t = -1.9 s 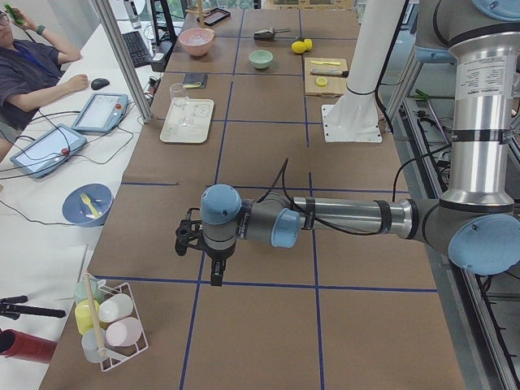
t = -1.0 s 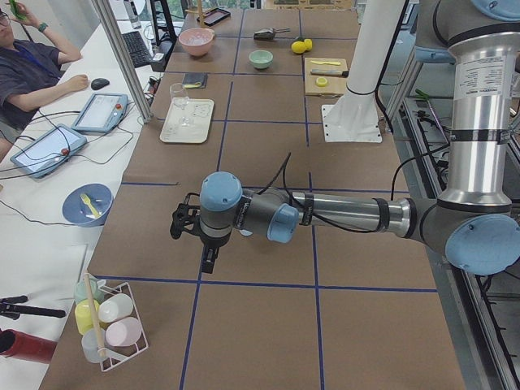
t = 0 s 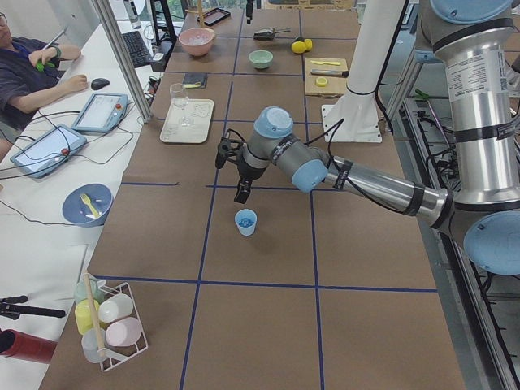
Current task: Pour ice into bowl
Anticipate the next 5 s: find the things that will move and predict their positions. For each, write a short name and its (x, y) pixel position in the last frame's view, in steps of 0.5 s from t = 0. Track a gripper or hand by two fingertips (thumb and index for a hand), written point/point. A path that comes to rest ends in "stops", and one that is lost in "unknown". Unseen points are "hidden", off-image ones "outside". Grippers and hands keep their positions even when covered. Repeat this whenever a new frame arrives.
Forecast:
green bowl: (261, 59) (261, 59) (261, 59) (261, 59) (262, 59) (260, 62) (258, 66) (256, 76) (256, 96) (255, 115) (255, 130)
hand on the left: (82, 76)/(87, 80) (81, 76)/(87, 80) (81, 76)/(87, 80) (79, 75)/(86, 79) (77, 73)/(84, 77) (76, 75)/(83, 78) (75, 77)/(82, 78) (69, 82)/(76, 83) (55, 94)/(61, 95) (40, 105)/(46, 107) (31, 112)/(37, 115)
hand on the right: (34, 63)/(41, 63) (44, 71)/(51, 71) (55, 78)/(60, 78) (57, 79)/(62, 79) (57, 78)/(62, 78) (59, 72)/(65, 70) (61, 65)/(68, 61) (62, 60)/(70, 56) outside outside outside
robot's left gripper: (235, 202)/(241, 178) (253, 204)/(255, 182) (257, 205)/(259, 183) (258, 203)/(260, 181) (259, 204)/(261, 182) (259, 205)/(261, 183) (266, 208)/(267, 186) (272, 217)/(271, 196) (276, 226)/(273, 205) (269, 227)/(268, 207) (264, 225)/(263, 204)
robot's right gripper: (250, 25)/(252, 21) (251, 38)/(253, 34) (259, 52)/(261, 47) (266, 59)/(267, 53) (267, 58)/(267, 56) (266, 53)/(266, 53) (261, 55)/(261, 55) (261, 73)/(261, 72) (264, 89)/(264, 89) (257, 108)/(258, 108) (260, 125)/(260, 124)

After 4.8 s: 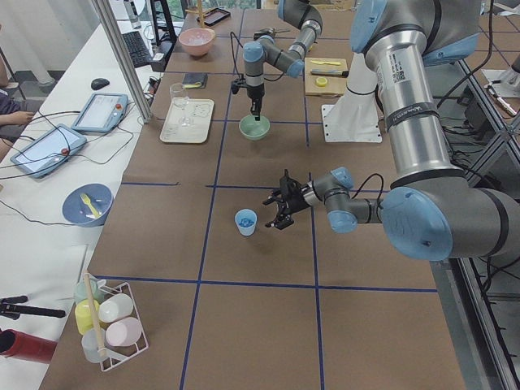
light blue cup: (245, 223) (245, 223) (245, 223) (245, 223) (245, 223) (245, 223) (245, 223) (243, 217) (238, 204) (233, 191) (232, 166)
robot's left gripper: (266, 225)/(264, 205) (263, 225)/(262, 205) (261, 229)/(260, 209) (258, 232)/(258, 213) (255, 232)/(254, 213) (249, 231)/(247, 212) (245, 237)/(243, 218) (241, 235)/(239, 217) (235, 226)/(234, 213) (227, 201)/(230, 189) (225, 171)/(230, 160)
robot's right gripper: (259, 120)/(259, 120) (261, 129)/(262, 128) (261, 133)/(263, 126) (260, 133)/(264, 122) (257, 125)/(262, 115) (250, 112)/(254, 102) (248, 100)/(251, 91) (249, 97)/(252, 88) (248, 94)/(251, 85) (250, 90)/(253, 82) (254, 84)/(257, 76)

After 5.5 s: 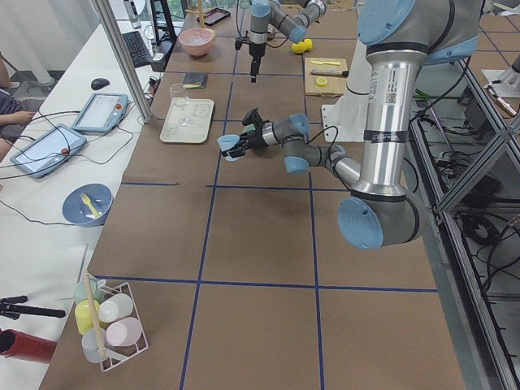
light blue cup: (229, 147) (240, 139) (250, 132) (253, 128) (252, 130) (252, 132) (251, 129) (250, 126) (250, 124) stops
robot's left gripper: (223, 155)/(229, 146) (233, 146)/(238, 141) (243, 134)/(248, 135) (246, 129)/(251, 135) (244, 129)/(249, 139) (244, 127)/(248, 139) (243, 120)/(247, 134) (243, 118)/(245, 133) (243, 116)/(245, 131) (244, 111)/(248, 125) (245, 115)/(252, 126)

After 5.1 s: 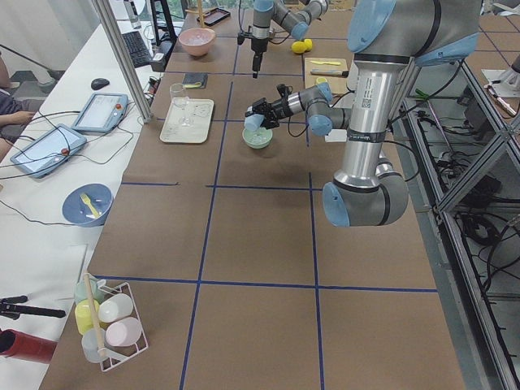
light blue cup: (254, 122) (254, 127) (256, 150) (258, 176) (254, 191) (250, 202) (247, 208) (245, 214) (245, 216) stops
robot's left gripper: (246, 117)/(253, 127) (245, 129)/(253, 133) (247, 156)/(255, 155) (250, 182)/(258, 174) (247, 194)/(253, 182) (244, 211)/(247, 197) (244, 218)/(245, 202) (239, 224)/(240, 209) (239, 227)/(239, 212) (239, 227)/(240, 212) (243, 231)/(243, 210)

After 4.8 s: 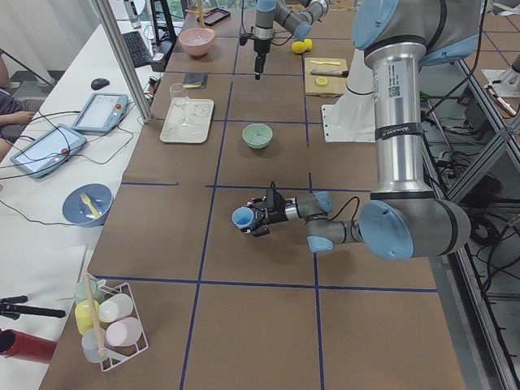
green bowl: (258, 136) (258, 136) (258, 136) (258, 136) (258, 136) (258, 136) (258, 136) (258, 136) (258, 136) (253, 116) (248, 91)
robot's left gripper: (242, 230)/(242, 209) (245, 234)/(246, 213) (253, 230)/(255, 209) (262, 225)/(265, 204) (262, 222)/(268, 202) (249, 220)/(257, 201) (239, 218)/(248, 202) (228, 220)/(240, 203) (222, 223)/(234, 206) (211, 227)/(225, 210) (209, 243)/(222, 220)
robot's right gripper: (259, 81)/(262, 74) (259, 81)/(262, 74) (259, 81)/(262, 74) (263, 87)/(266, 80) (261, 97)/(264, 89) (257, 108)/(260, 99) (254, 124)/(258, 114) (259, 132)/(262, 123) (260, 130)/(261, 129) (258, 119)/(258, 118) (249, 78)/(249, 78)

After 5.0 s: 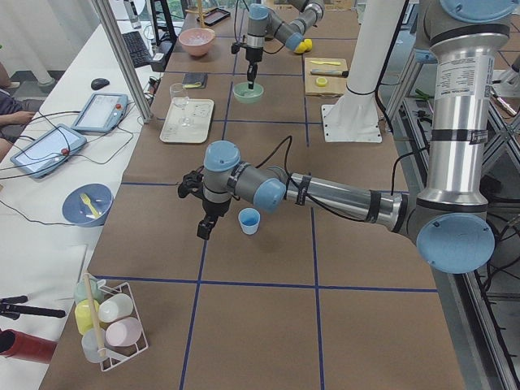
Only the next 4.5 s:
green bowl: (248, 93) (253, 72) (257, 51) (260, 48) (262, 50) stops
robot's left gripper: (208, 241)/(222, 219) (219, 254)/(230, 229) (220, 257)/(230, 231) (219, 257)/(230, 232) (219, 257)/(230, 232) (219, 257)/(230, 232) (219, 263)/(230, 237) (218, 265)/(229, 240) (218, 268)/(228, 242) (222, 275)/(230, 248)
robot's right gripper: (250, 82)/(250, 81) (247, 50)/(247, 50) (259, 43)/(259, 43) (262, 45)/(262, 45) (263, 46)/(263, 46) (263, 47)/(263, 43) (261, 37)/(259, 30) (262, 16)/(260, 9) (265, 9)/(263, 3) (265, 9)/(264, 4)

